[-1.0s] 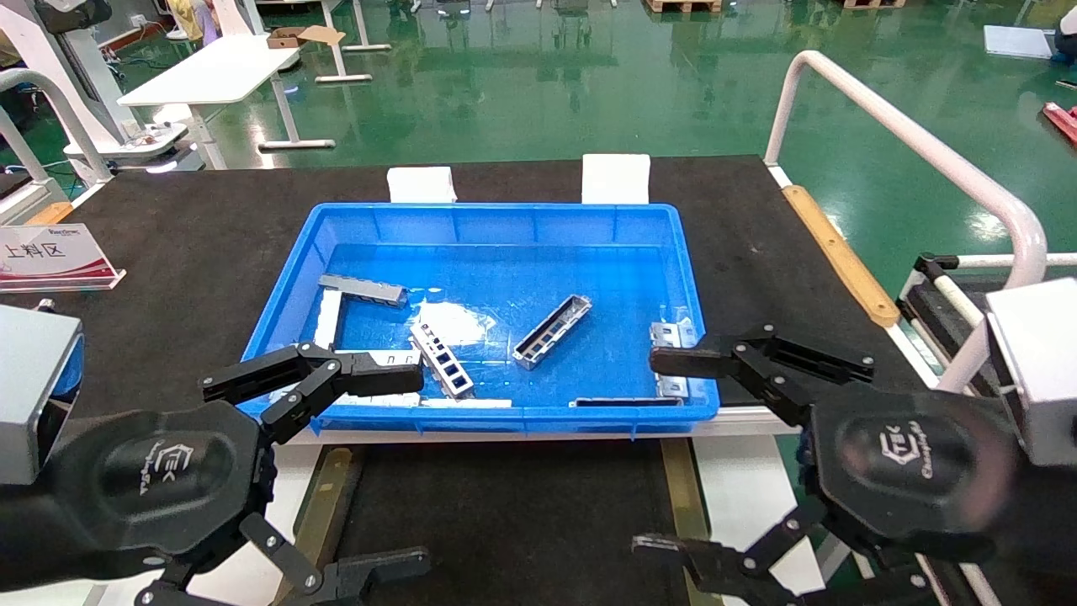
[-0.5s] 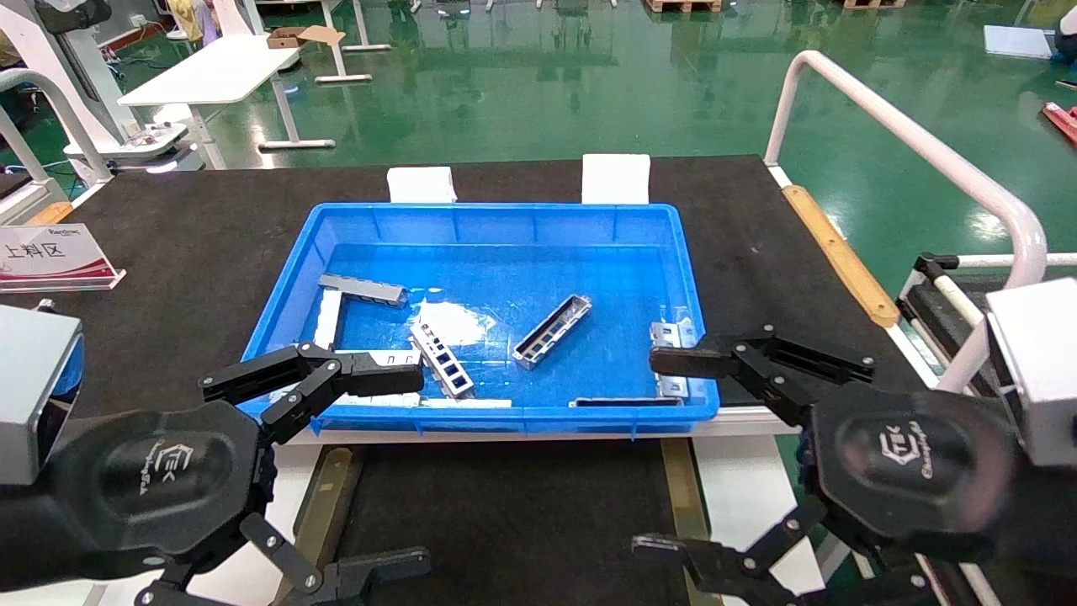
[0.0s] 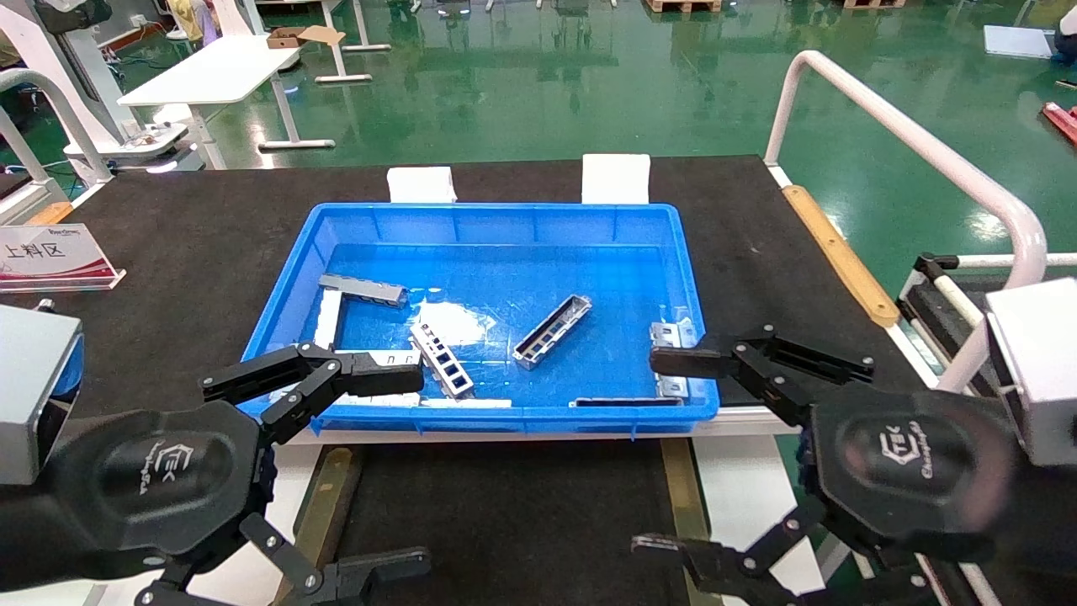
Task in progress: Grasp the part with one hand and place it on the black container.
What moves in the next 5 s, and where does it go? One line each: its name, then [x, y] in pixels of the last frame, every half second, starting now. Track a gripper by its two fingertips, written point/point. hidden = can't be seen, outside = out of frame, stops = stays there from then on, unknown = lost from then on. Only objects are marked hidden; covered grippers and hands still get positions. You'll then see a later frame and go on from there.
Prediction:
long metal channel part: [552, 332] [552, 332] [552, 332] [552, 332] [552, 332] [552, 332] [552, 332] [552, 332] [559, 311] [572, 264] [565, 338]
robot's left gripper: [401, 550]/[400, 399] [424, 513]/[415, 378] [488, 422]/[460, 332] [550, 352]/[513, 292] [579, 322]/[538, 277] [571, 338]/[530, 296] [564, 349]/[526, 313] [558, 349]/[533, 325] [561, 323]/[550, 313] [581, 267]/[570, 255] [570, 344]/[561, 325]
robot's right gripper: [649, 544]/[649, 355] [649, 544]/[649, 355] [649, 544]/[649, 355] [649, 544]/[649, 355] [649, 544]/[649, 355] [648, 544]/[649, 356] [641, 533]/[643, 362] [622, 494]/[625, 387] [613, 455]/[614, 419] [612, 441]/[612, 432] [612, 441]/[612, 432]

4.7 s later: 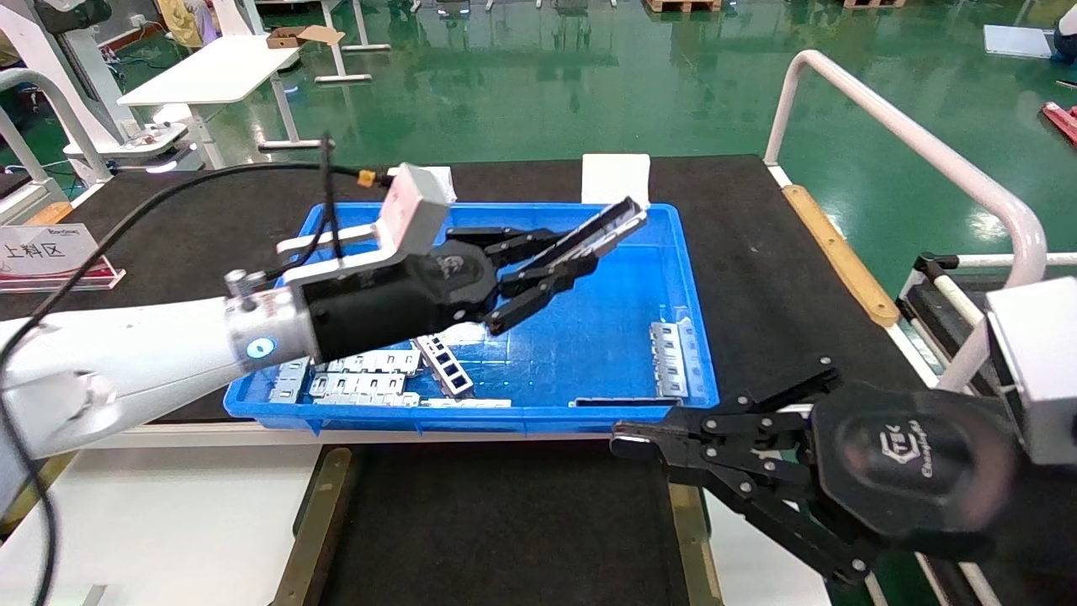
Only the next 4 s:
long metal channel part: [577, 246] [556, 400] [535, 554] [515, 530] [499, 510] [505, 510] stops
robot's left gripper: [580, 274]/[570, 259] [562, 421]/[555, 399] [534, 560]/[525, 542] [508, 545]/[496, 537] [506, 521]/[493, 521] [505, 517]/[492, 518] [512, 516]/[496, 518] [528, 512]/[498, 509] [539, 533]/[494, 506]
robot's right gripper: [612, 441]/[612, 432] [612, 441]/[612, 432] [612, 441]/[612, 432] [612, 441]/[612, 432] [612, 441]/[612, 432] [612, 441]/[612, 432] [612, 446]/[613, 427] [616, 474]/[618, 402] [633, 519]/[636, 370]

